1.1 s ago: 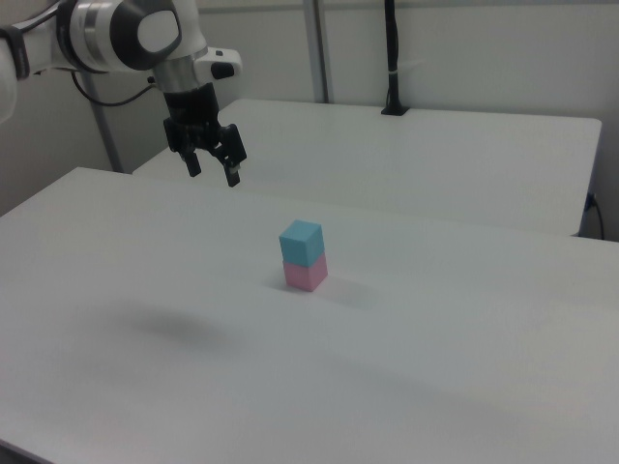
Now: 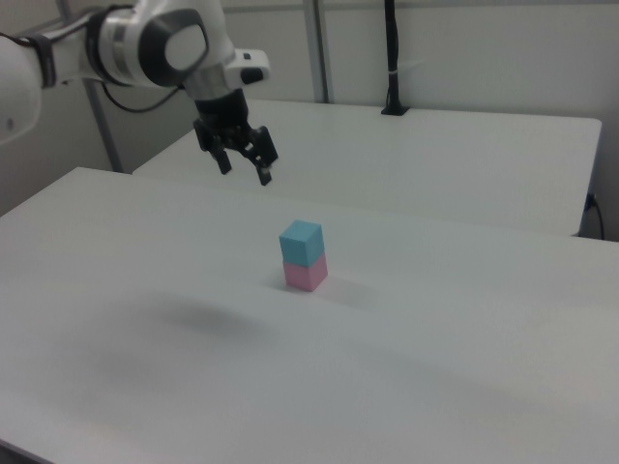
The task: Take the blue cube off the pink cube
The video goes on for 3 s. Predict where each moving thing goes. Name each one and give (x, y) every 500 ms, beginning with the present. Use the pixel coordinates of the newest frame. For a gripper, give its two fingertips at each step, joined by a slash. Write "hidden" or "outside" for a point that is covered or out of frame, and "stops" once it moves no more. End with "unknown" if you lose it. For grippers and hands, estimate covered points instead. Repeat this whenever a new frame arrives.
blue cube: (302, 243) (302, 243) (303, 243) (326, 246) (348, 251) (368, 276) (385, 299)
gripper: (267, 183)/(230, 173) (304, 233)/(268, 226) (315, 242)/(280, 236) (315, 245)/(294, 241) (364, 254)/(342, 249) (404, 299)/(380, 293) (404, 276)/(365, 268)

